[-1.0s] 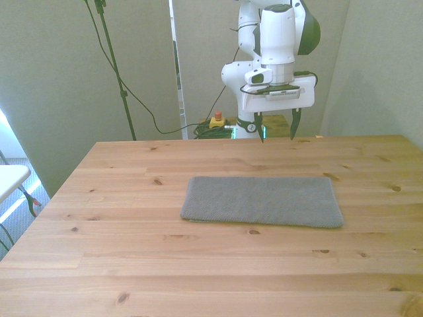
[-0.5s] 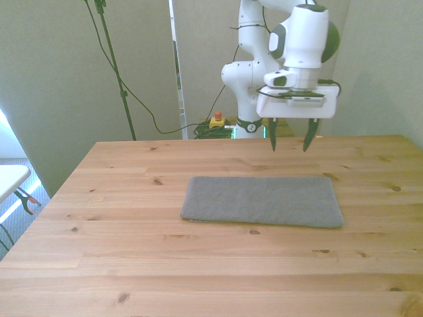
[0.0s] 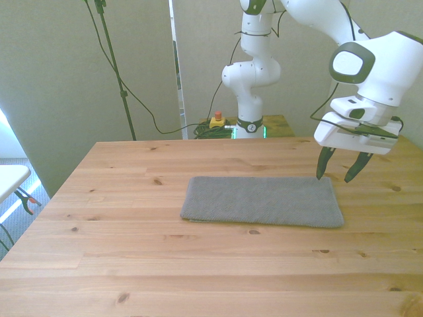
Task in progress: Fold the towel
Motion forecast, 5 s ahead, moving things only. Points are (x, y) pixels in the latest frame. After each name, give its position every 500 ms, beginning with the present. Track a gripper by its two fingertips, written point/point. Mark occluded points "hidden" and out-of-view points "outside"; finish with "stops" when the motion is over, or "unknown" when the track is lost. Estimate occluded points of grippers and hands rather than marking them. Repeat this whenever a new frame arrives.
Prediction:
gray towel: (262, 201) (262, 201) (262, 201) (262, 201) (262, 200) (261, 198) (253, 191) (237, 185) (218, 186) (208, 190) (205, 192)
gripper: (320, 177)/(345, 180) (321, 180)/(343, 189) (320, 186)/(341, 195) (297, 186)/(319, 198) (300, 189)/(319, 198) (302, 188)/(313, 193) (297, 168)/(298, 168) (255, 142)/(255, 142) (208, 150)/(209, 150) (192, 177)/(192, 177) (190, 165)/(198, 168)

